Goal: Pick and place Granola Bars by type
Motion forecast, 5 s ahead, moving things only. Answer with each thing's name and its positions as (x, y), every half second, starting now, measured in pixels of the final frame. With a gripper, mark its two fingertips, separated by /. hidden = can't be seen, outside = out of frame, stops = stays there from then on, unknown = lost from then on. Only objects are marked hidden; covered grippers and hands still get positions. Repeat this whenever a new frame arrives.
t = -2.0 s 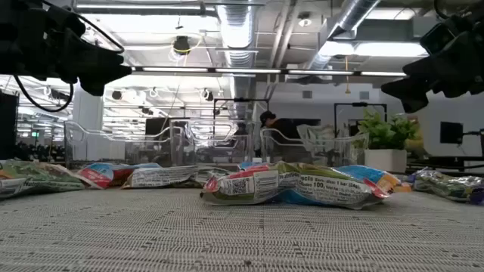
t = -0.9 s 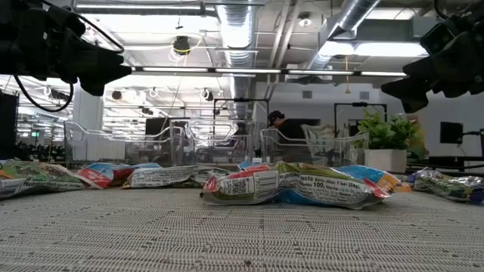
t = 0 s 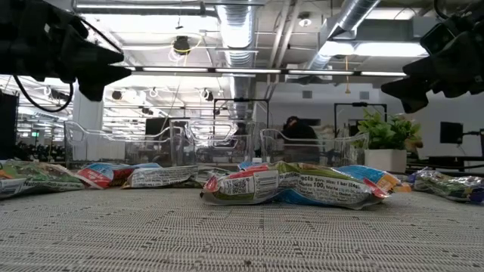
blue and silver granola bar: hidden hidden hidden hidden hidden hidden hidden hidden (141, 132) (184, 74) (200, 31)
robot's left gripper: (131, 74)/(123, 61) (125, 68)/(119, 45) (118, 68)/(113, 49) (122, 95)/(109, 86) (129, 121)/(114, 119) (122, 161)/(105, 164) (126, 166)/(109, 170) (118, 169)/(111, 170) (123, 155)/(121, 155) (200, 51)/(200, 48) outside

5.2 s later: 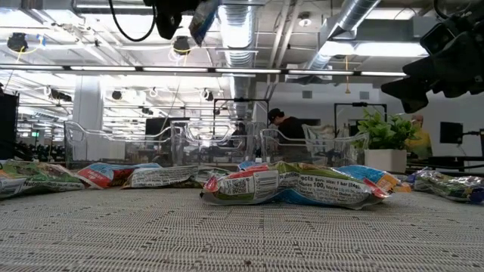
blue and silver granola bar: (206, 14) (203, 47) (207, 82) (215, 118) (216, 150) (217, 163) stops
robot's left gripper: (213, 6)/(213, 3) (204, 55)/(205, 54) (210, 64)/(212, 63) (218, 113)/(219, 113) (217, 117)/(218, 117) (223, 97)/(227, 94) (218, 34)/(221, 26) (206, 13)/outside outside (127, 89)/(131, 78) (128, 138)/(136, 130)

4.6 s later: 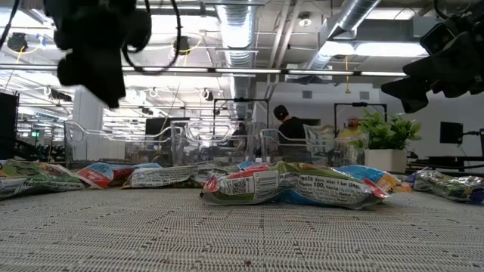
red and blue granola bar: (118, 175) (119, 174) (121, 172) (133, 170) (148, 168) (160, 167) (160, 168) (160, 170) (161, 172) stops
granola bar with white label: (163, 178) (164, 177) (165, 176) (167, 177) (168, 178) (169, 178) (169, 178) (169, 178) (172, 179) (177, 179) (181, 180)
green and red granola bar: (293, 185) (293, 185) (293, 185) (293, 185) (293, 185) (293, 185) (293, 185) (293, 185) (299, 185) (309, 186) (319, 187)
blue and orange granola bar: (340, 184) (340, 184) (340, 184) (340, 184) (340, 184) (340, 184) (340, 184) (340, 184) (347, 185) (358, 186) (370, 186)
robot's left gripper: (116, 108)/(121, 98) (129, 140)/(137, 133) (128, 175)/(136, 173) (131, 175)/(134, 175) (183, 138)/(186, 136) (251, 15)/(252, 10) (203, 91)/(205, 88) (171, 134)/(180, 123) (164, 171)/(175, 164) (168, 186)/(179, 179) (167, 186)/(173, 184)

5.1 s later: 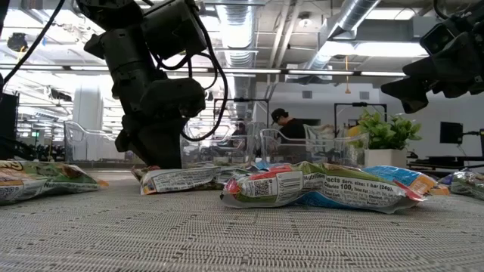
red and blue granola bar: (163, 175) (196, 108) (228, 41) (238, 40) (200, 100) (154, 104) (132, 124) (120, 165) stops
robot's left gripper: (167, 186)/(171, 185) (190, 143)/(193, 140) (245, 20)/(246, 14) (242, 43)/(244, 39) (202, 103)/(204, 101) (155, 105)/(157, 104) (138, 127)/(141, 126) (135, 131)/(145, 129) (168, 98)/(175, 90) (192, 43)/(192, 27) (180, 47)/(184, 20)

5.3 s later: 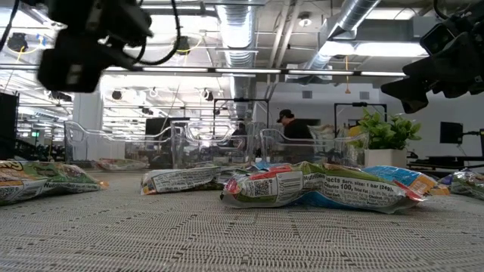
green and orange granola bar: (44, 182) (44, 182) (44, 182) (45, 183) (45, 183) (48, 181) (136, 112) (224, 43) (265, 26) (274, 44) (262, 48)
robot's left gripper: (136, 67)/(149, 36) (59, 84)/(80, 64) (7, 156)/(34, 141) (16, 178)/(44, 168) (21, 194)/(47, 188) (51, 189)/(54, 188) (182, 77)/(188, 67) outside (268, 32)/(270, 25) (275, 41)/(275, 40) (264, 44)/(264, 44)

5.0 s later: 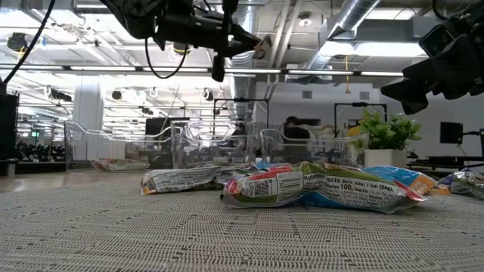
green and orange granola bar: (262, 48) (275, 89) (287, 129) (296, 162) stops
robot's left gripper: (264, 44)/(264, 44) (287, 59)/(287, 59) (296, 97)/(296, 97) (289, 103)/(294, 102) (301, 72)/(307, 64) outside outside (207, 66)/(205, 47) (202, 133)/(208, 124) (191, 160)/(197, 156) (195, 169)/(202, 166)

